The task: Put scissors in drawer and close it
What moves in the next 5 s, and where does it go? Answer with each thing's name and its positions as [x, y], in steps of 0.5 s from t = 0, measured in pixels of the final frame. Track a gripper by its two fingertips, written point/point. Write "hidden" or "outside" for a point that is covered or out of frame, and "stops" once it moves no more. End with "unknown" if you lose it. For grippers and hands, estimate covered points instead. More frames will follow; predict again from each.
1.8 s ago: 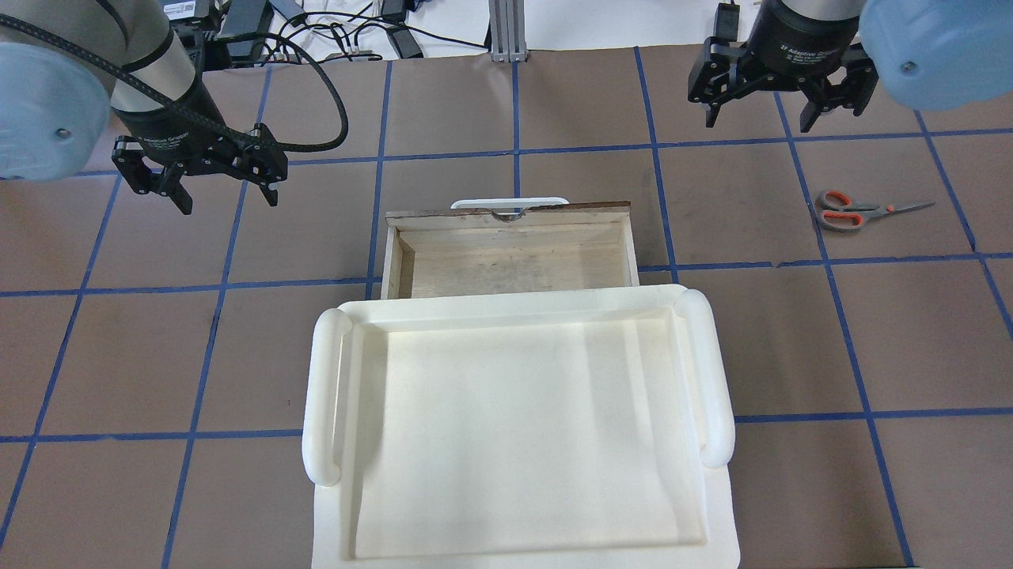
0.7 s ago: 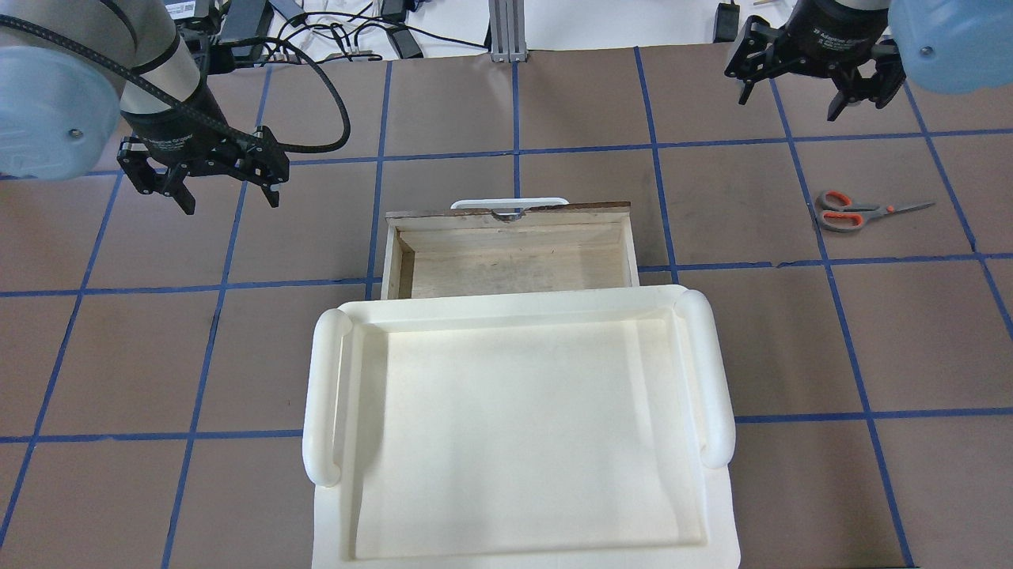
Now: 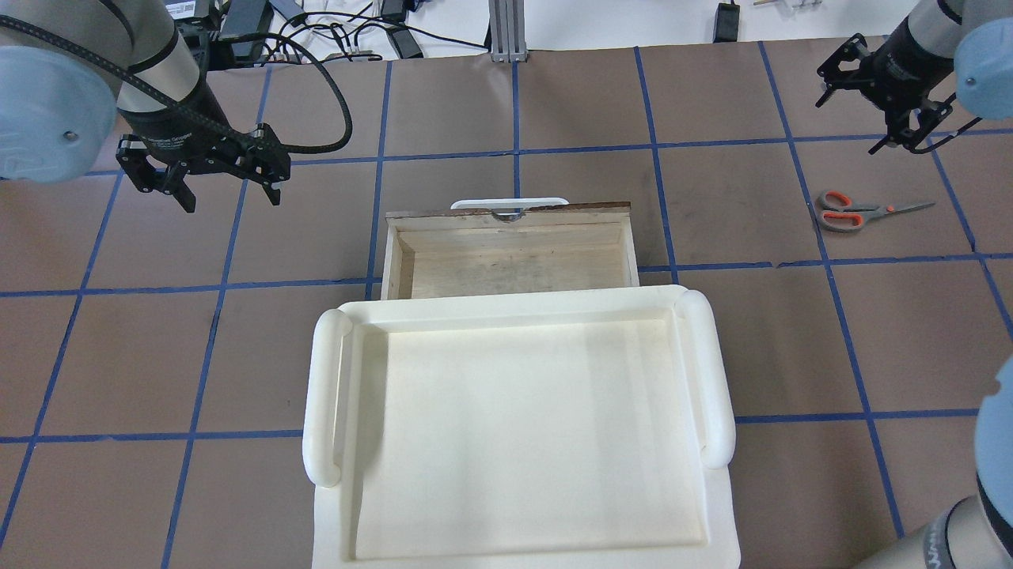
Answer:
orange and grey scissors: [866, 210] [866, 210] [866, 210] [866, 210] [866, 210] [866, 210] [866, 213] [865, 204] [864, 193] [863, 182] [815, 157]
robot's left gripper: [197, 206]/[274, 199] [204, 205]/[281, 197] [198, 205]/[276, 196] [190, 212]/[270, 203] [187, 211]/[268, 202] [177, 207]/[260, 198] stops
robot's right gripper: [825, 105]/[873, 148] [861, 149]/[898, 193] [866, 188]/[899, 230] [877, 181]/[906, 221] [864, 186]/[891, 226] [862, 192]/[887, 229] [863, 200]/[880, 225] [864, 205]/[875, 222] [868, 199]/[879, 215] [864, 177]/[875, 196] [824, 152]/[833, 172]

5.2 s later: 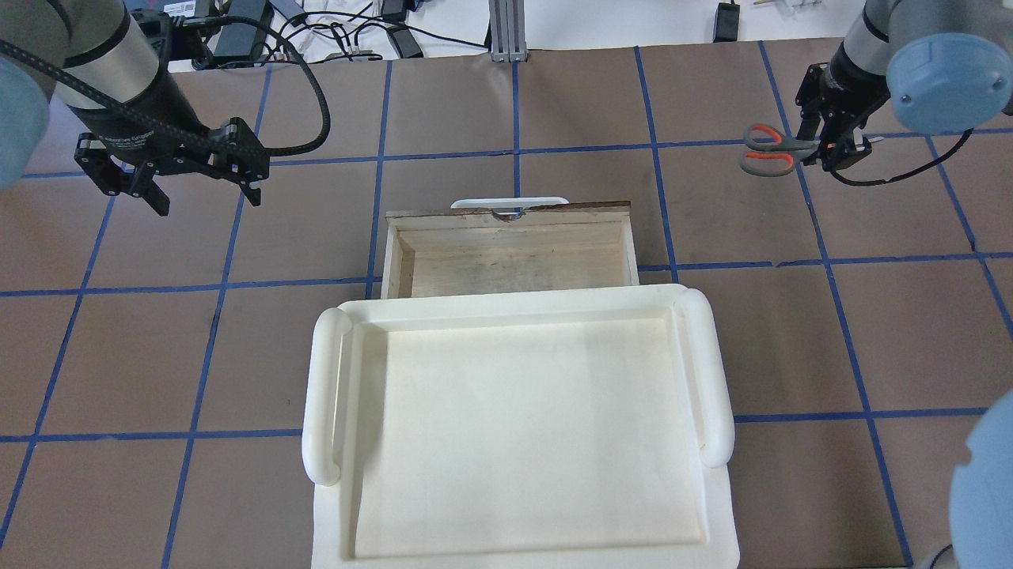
orange and grey scissors: [798, 149] [693, 145] [596, 170] [524, 200] [511, 229] [509, 243] [508, 255] [505, 266] [503, 275] [503, 281] [502, 287]
robot's left gripper: [170, 209]/[254, 200] [166, 209]/[251, 199] [164, 208]/[249, 198] [165, 209]/[250, 198] [158, 212]/[244, 203] [156, 212]/[242, 203] [158, 202]/[244, 193] [165, 194]/[249, 185] [172, 167]/[256, 162] [171, 171]/[256, 165] [182, 179]/[265, 172]
robot's right gripper: [801, 145]/[809, 166] [698, 138]/[702, 161] [585, 164]/[583, 188] [530, 197]/[526, 220] [519, 227]/[514, 249] [519, 241]/[514, 263] [518, 255]/[513, 277] [514, 262]/[510, 284] [512, 272]/[509, 295] [514, 277]/[511, 300] [507, 269]/[505, 299]

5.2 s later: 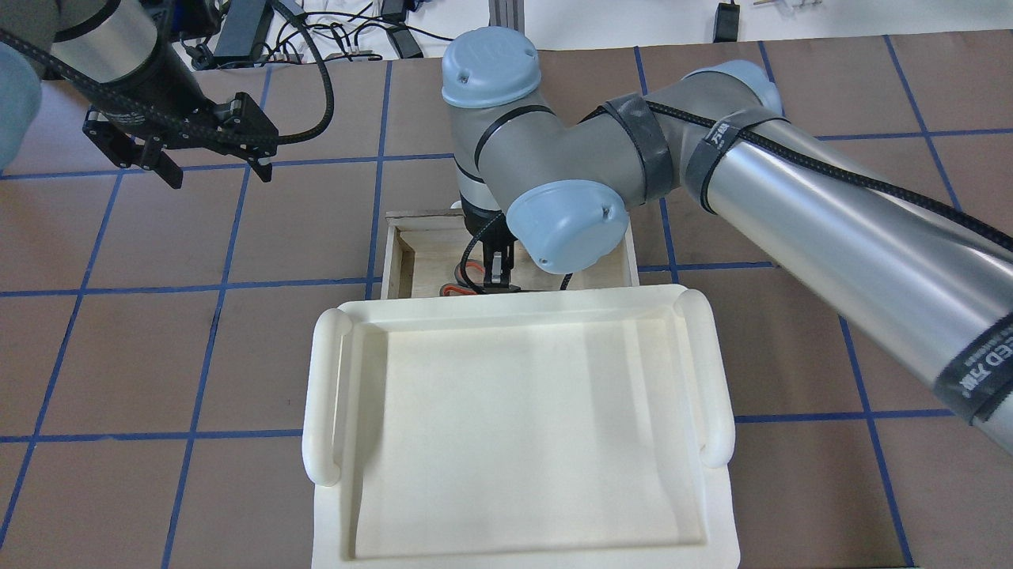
robot's left gripper: [184, 182]/[266, 175] [192, 185]/[273, 178] [209, 161]/[287, 153] [278, 134]/[350, 132] [365, 130]/[429, 129] [417, 158]/[475, 151] [429, 181]/[484, 171] [423, 199]/[479, 189] [427, 202]/[484, 190] [426, 211]/[484, 199] [424, 217]/[483, 205]
robot's right gripper: [502, 263]/[500, 294] [504, 212]/[505, 246] [572, 160]/[583, 195] [652, 120]/[677, 154] [683, 124]/[693, 133] [705, 114]/[750, 137] [667, 109]/[747, 130] [675, 120]/[759, 125] [694, 139]/[780, 137] [694, 143]/[780, 142] [690, 147]/[775, 145]

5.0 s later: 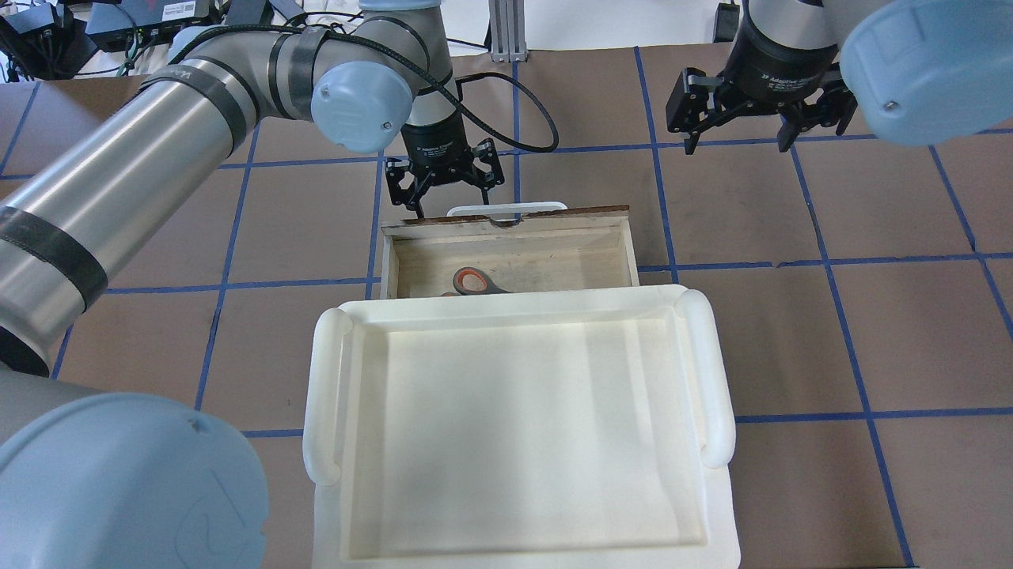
wooden drawer with white handle: [508, 266] [508, 275] [506, 287] [506, 303] [506, 320] [507, 335] [508, 345] [508, 354] [508, 357] hidden hidden
robot's left gripper: [424, 218]/[483, 205] [425, 225]/[485, 212] [423, 237]/[483, 225] [418, 255]/[481, 244] [413, 277]/[476, 267] [410, 288]/[475, 279] [401, 295]/[467, 285] [405, 307]/[471, 297] [409, 314]/[474, 302] [406, 325]/[473, 313] [404, 325]/[471, 314]
robot's right gripper: [690, 147]/[775, 145] [676, 147]/[759, 144] [685, 154]/[770, 150] [686, 162]/[770, 158] [689, 163]/[773, 159] [690, 164]/[775, 159] [690, 165]/[775, 160] [691, 171]/[774, 161] [701, 168]/[783, 156] stops

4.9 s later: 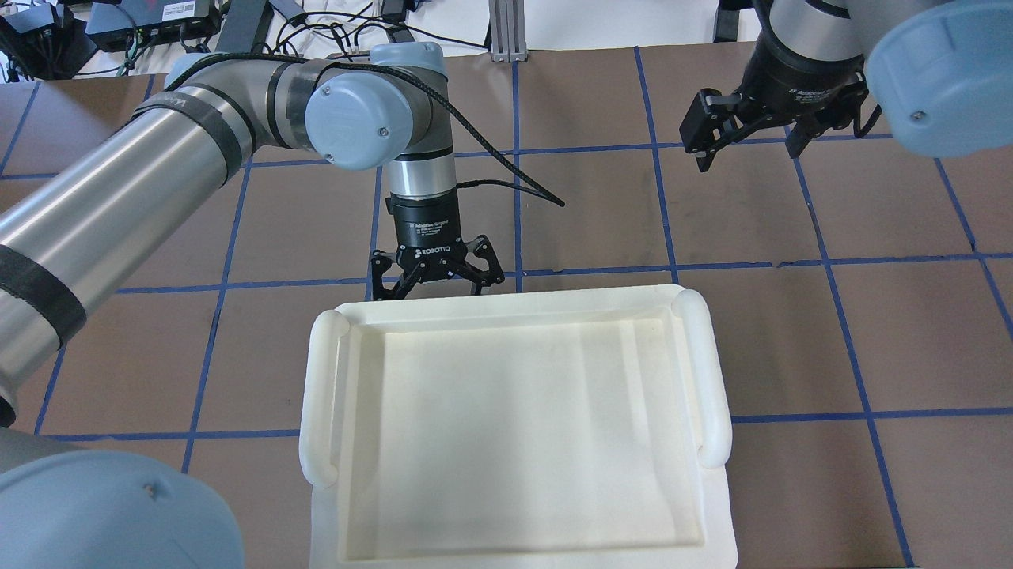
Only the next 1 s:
robot's left gripper: [406, 328]/[472, 317] [395, 291]/[461, 276] [341, 188]/[405, 163]

